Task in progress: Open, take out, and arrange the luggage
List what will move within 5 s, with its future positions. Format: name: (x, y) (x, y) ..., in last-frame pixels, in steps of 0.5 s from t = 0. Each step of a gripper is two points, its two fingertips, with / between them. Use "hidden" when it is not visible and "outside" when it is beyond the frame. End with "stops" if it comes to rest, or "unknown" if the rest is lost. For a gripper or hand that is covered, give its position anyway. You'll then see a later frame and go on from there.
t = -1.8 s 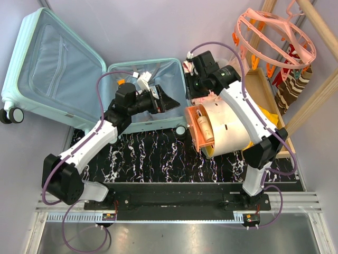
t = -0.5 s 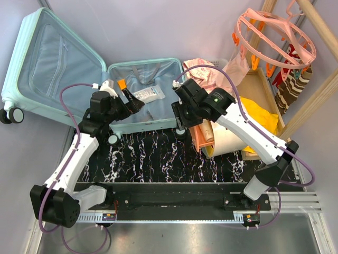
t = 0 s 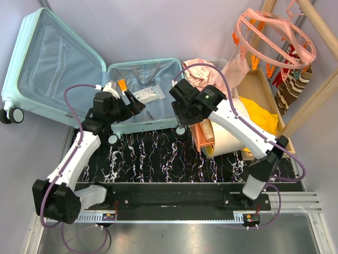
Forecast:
salmon-pink drawer: (202, 127) (207, 126) (214, 124) stops
yellow drawer: (213, 130) (213, 130) (213, 130) (213, 130) (213, 130) (213, 130) (213, 130) (213, 130) (213, 130) (212, 131) (207, 132)
robot's left gripper: (130, 112)/(144, 105) (132, 111)/(146, 104) (132, 110)/(146, 103) (136, 106)/(151, 101) (168, 108)/(182, 113) (184, 126)/(194, 134) (195, 128)/(204, 137) (197, 126)/(204, 134) (199, 128)/(203, 134) (200, 131)/(202, 133) (195, 133)/(196, 135)
robot's right gripper: (182, 125)/(191, 122) (187, 121)/(197, 118) (195, 120)/(205, 118) (188, 112)/(198, 109) (201, 76)/(208, 76) (207, 89)/(214, 89) (213, 91)/(220, 91) (212, 92)/(219, 92) (212, 93)/(219, 93) (212, 95)/(219, 95) (209, 98)/(217, 98)

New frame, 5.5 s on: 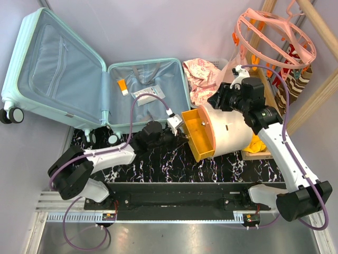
robot's left gripper: (186, 137)/(188, 139) (183, 138)/(185, 140) (181, 139)/(182, 141) (171, 129)/(182, 142) (143, 113)/(161, 121) (121, 88)/(140, 87) (122, 98)/(137, 95) (120, 92)/(133, 88) (117, 95)/(127, 89) (121, 95)/(129, 90) (123, 97)/(129, 93)
robot's right gripper: (209, 100)/(216, 100) (208, 101)/(215, 101) (208, 101)/(215, 102) (208, 101)/(215, 102) (210, 100)/(218, 100) (213, 92)/(222, 92) (215, 86)/(224, 87) (215, 85)/(224, 86) (214, 82)/(223, 83) (210, 77)/(220, 78) (213, 80)/(222, 80)

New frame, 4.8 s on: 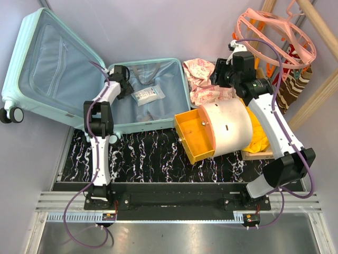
orange tube with white cap: hidden hidden (123, 85) (123, 86) (123, 87) (123, 87) (124, 88) hidden hidden hidden (129, 105)
robot's left gripper: (122, 97)/(129, 93) (123, 96)/(126, 94) (123, 97)/(126, 96) (117, 89)/(125, 83) (119, 91)/(127, 85) (119, 93)/(127, 86) (122, 96)/(128, 90) (124, 96)/(127, 93) (127, 102)/(130, 98) (131, 112)/(135, 109) (130, 112)/(140, 107)
robot's right gripper: (211, 78)/(220, 78) (216, 81)/(226, 82) (218, 80)/(228, 82) (216, 80)/(226, 82) (219, 79)/(229, 81) (222, 78)/(232, 80) (231, 74)/(243, 76) (231, 74)/(243, 77) (230, 74)/(242, 76) (225, 75)/(237, 77) (223, 75)/(235, 78)

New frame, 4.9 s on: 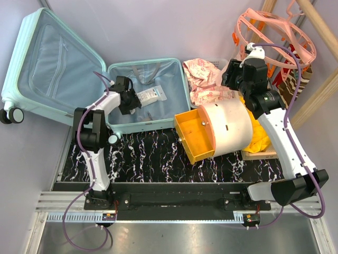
orange tube with white cap: (129, 105) (130, 105) (130, 105) (129, 105) (125, 107) (125, 107) (125, 107) (128, 105) (139, 97) (156, 88) (175, 96)
robot's left gripper: (130, 113)/(140, 108) (128, 108)/(138, 103) (128, 105)/(136, 101) (132, 107)/(137, 104) (125, 107)/(137, 102) (122, 104)/(134, 102) (120, 113)/(130, 111) (124, 112)/(129, 111) (133, 100)/(138, 98) (156, 97)/(159, 94) (176, 103)/(179, 100)
robot's right gripper: (223, 75)/(235, 78) (225, 74)/(236, 77) (225, 73)/(237, 76) (225, 73)/(237, 76) (225, 73)/(237, 76) (225, 73)/(237, 76) (226, 72)/(238, 76) (226, 73)/(237, 75) (205, 73)/(217, 73) (179, 72)/(189, 72) (172, 87)/(180, 88)

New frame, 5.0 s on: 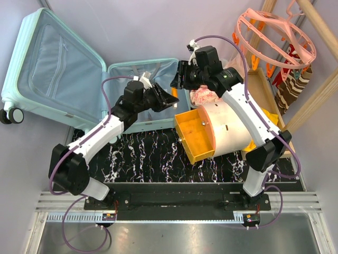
orange tube with white cap: (174, 96) (183, 96) (188, 82) (193, 105) (194, 121) (194, 127) (195, 133) (195, 135) (195, 135) (195, 135) (198, 134)
robot's left gripper: (174, 102)/(178, 99) (181, 102)/(184, 100) (173, 98)/(186, 93) (132, 95)/(150, 88) (124, 99)/(140, 89) (123, 101)/(137, 91) (125, 101)/(140, 92) stops
robot's right gripper: (171, 85)/(180, 86) (179, 92)/(182, 92) (187, 80)/(188, 80) (194, 99)/(196, 99) (190, 117)/(192, 116) (190, 123)/(191, 122) (189, 126)/(196, 124) (186, 121)/(192, 119) (170, 128)/(175, 124) (169, 134)/(174, 131) (175, 131)/(180, 127)

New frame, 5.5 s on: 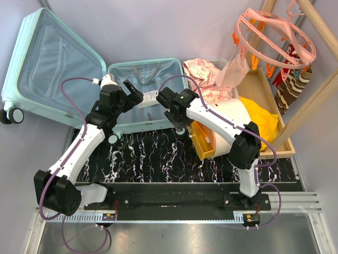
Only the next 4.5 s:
yellow drawer: (204, 133) (209, 132) (213, 130) stops
robot's left gripper: (126, 103)/(141, 94) (126, 103)/(141, 94) (126, 106)/(141, 97) (142, 109)/(158, 107) (173, 139)/(185, 144) (191, 138)/(200, 143) (193, 136)/(201, 141) (193, 138)/(200, 144) (196, 139)/(201, 144) (197, 139)/(200, 143)
robot's right gripper: (182, 129)/(188, 125) (191, 126)/(198, 122) (191, 126)/(198, 122) (172, 96)/(181, 93) (185, 91)/(195, 90) (192, 96)/(200, 95) (191, 95)/(199, 93) (190, 94)/(198, 92) stops

